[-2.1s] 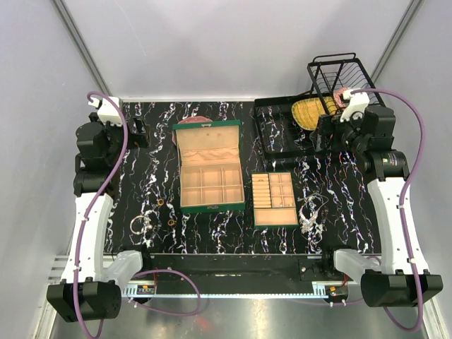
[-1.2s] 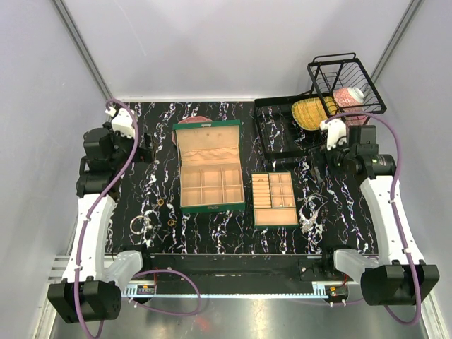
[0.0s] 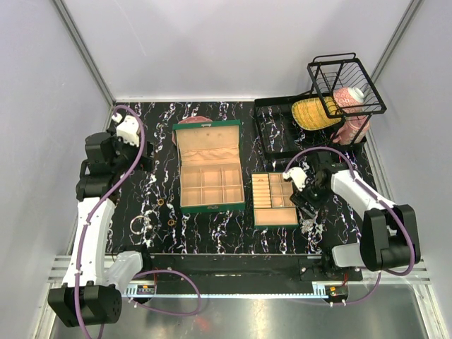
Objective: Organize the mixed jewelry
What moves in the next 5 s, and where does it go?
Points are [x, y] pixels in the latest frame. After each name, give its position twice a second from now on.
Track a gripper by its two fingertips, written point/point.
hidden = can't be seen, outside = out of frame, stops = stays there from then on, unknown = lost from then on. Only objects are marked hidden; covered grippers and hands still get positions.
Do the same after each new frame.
silver necklace: [311, 213] [311, 213] [310, 214] [310, 215] [309, 217] [306, 206] [299, 189] [283, 158] [274, 141] [268, 133] [266, 134]
robot's left gripper: [132, 146]/[156, 153] [129, 145]/[154, 151] [128, 146]/[153, 153] [127, 148]/[153, 154] [127, 149]/[153, 155] [139, 149]/[162, 159] [171, 140]/[189, 156] [218, 128]/[232, 146] [238, 125]/[256, 138] [251, 127]/[267, 136] [259, 127]/[272, 133]
robot's right gripper: [305, 218]/[313, 205] [301, 219]/[309, 207] [299, 219]/[306, 208] [299, 219]/[302, 213] [300, 216]/[300, 216] [305, 214]/[305, 214] [297, 182]/[297, 182] [282, 152]/[282, 152] [271, 130]/[271, 130] [267, 123]/[267, 123] [266, 123]/[266, 123]

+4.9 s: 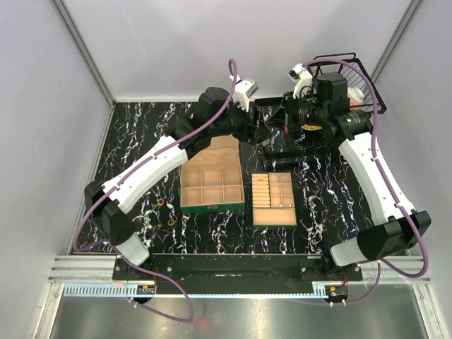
silver necklace: [266, 133] [266, 134] [266, 135] [266, 135] [266, 137] [266, 140] [272, 155] [279, 172] [286, 186] [287, 190] [287, 195]
robot's left gripper: [258, 127]/[272, 134] [264, 128]/[271, 131] [266, 131]/[271, 133] [267, 133]/[269, 134] [269, 134]/[269, 134] [267, 137]/[267, 137] [267, 147]/[267, 147] [279, 170]/[279, 170] [288, 186]/[288, 186] [289, 189]/[289, 189] [289, 194]/[289, 194]
robot's right gripper: [266, 123]/[266, 123] [265, 125]/[265, 125] [266, 124]/[266, 124] [266, 125]/[266, 125] [267, 125]/[267, 125] [271, 127]/[277, 125] [296, 125]/[303, 123] [314, 135]/[321, 135] [328, 142]/[336, 142] [326, 147]/[334, 148] [326, 150]/[334, 150]

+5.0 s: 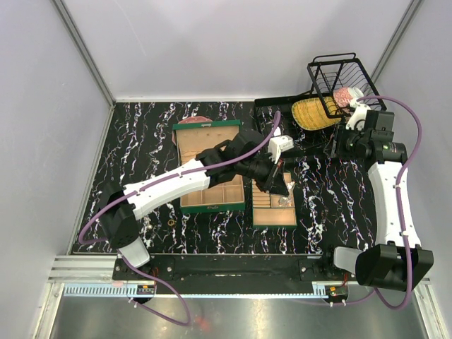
silver necklace: [287, 195] [289, 197] [291, 199] [292, 202] [291, 205] [289, 209] [289, 211] [289, 213] [284, 215] [279, 215] [276, 215]
robot's left gripper: [289, 194]/[289, 194] [290, 196]/[290, 196] [293, 198]/[293, 198] [295, 200]/[295, 200] [292, 203]/[292, 203] [290, 208]/[290, 208] [290, 210]/[290, 210] [290, 212]/[290, 212] [285, 215]/[285, 215] [281, 213]/[281, 213] [278, 213]/[278, 213]
robot's right gripper: [326, 150]/[334, 150] [325, 151]/[333, 152] [324, 154]/[332, 154] [324, 157]/[331, 157] [323, 158]/[331, 158] [323, 158]/[331, 158] [322, 161]/[330, 161] [322, 163]/[329, 163] stops

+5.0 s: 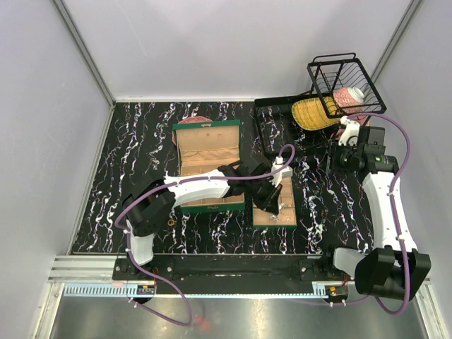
silver necklace: [276, 215] [272, 215] [267, 215] stops
robot's left gripper: [278, 213]/[278, 213] [273, 214]/[273, 214] [269, 215]/[269, 215] [265, 217]/[265, 217] [264, 218]/[264, 218] [261, 217]/[263, 219] [259, 213]/[262, 218] [260, 208]/[263, 213] [262, 207]/[265, 211] [262, 193]/[265, 198] [224, 171]/[227, 176]
robot's right gripper: [320, 166]/[327, 166] [320, 166]/[328, 166] [320, 167]/[328, 167] [320, 167]/[328, 167] [318, 168]/[326, 168] [318, 169]/[326, 169] [318, 169]/[326, 169] [318, 169]/[326, 169] [317, 170]/[326, 169] [317, 170]/[327, 169] [309, 168]/[319, 166]

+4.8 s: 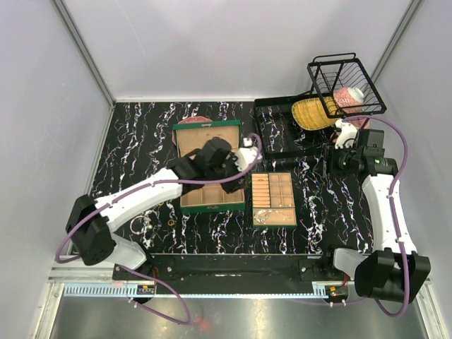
small gold ring: [160, 202] [160, 202] [160, 202] [160, 202] [160, 202] [160, 202] [160, 200] [161, 197] [167, 186] [199, 169] [220, 156]
robot's left gripper: [243, 180]/[246, 186] [186, 166]/[191, 171] [153, 183]/[157, 189] [157, 190]/[160, 198] [158, 190]/[161, 198] [161, 193]/[163, 201] [161, 196]/[162, 201] [161, 196]/[161, 196] [162, 185]/[162, 185] [196, 165]/[196, 165] [220, 153]/[220, 153]
robot's right gripper: [314, 169]/[324, 168] [294, 171]/[304, 168] [286, 170]/[295, 166] [287, 176]/[296, 172] [288, 177]/[296, 173] [288, 177]/[296, 173] [288, 178]/[296, 174] [288, 178]/[296, 174] [287, 169]/[295, 165] [258, 157]/[264, 151] [233, 162]/[237, 156]

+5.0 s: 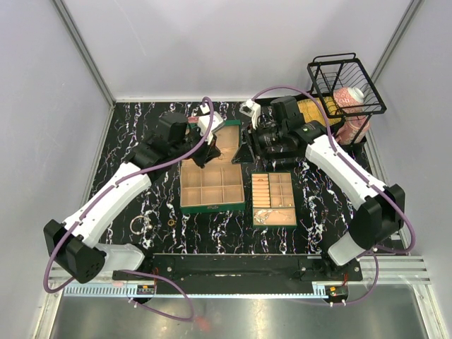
small gold ring: [222, 155] [224, 153] [226, 153] [226, 156] [227, 159] [228, 163] [230, 167] [232, 172] stops
robot's left gripper: [221, 153]/[221, 153] [223, 150]/[223, 150] [224, 150]/[224, 150] [225, 151]/[225, 151] [225, 151]/[225, 151] [224, 146]/[230, 157] [230, 162]/[231, 174] [232, 165]/[232, 176] [234, 170]/[234, 171] stops
robot's right gripper: [232, 162]/[236, 156] [227, 160]/[231, 156] [225, 159]/[228, 155] [224, 159]/[225, 157] [225, 158]/[225, 158] [233, 163]/[233, 163] [237, 169]/[237, 169] [234, 173]/[234, 173] [233, 174]/[233, 174] [235, 176]/[236, 173] [240, 175]/[241, 170]

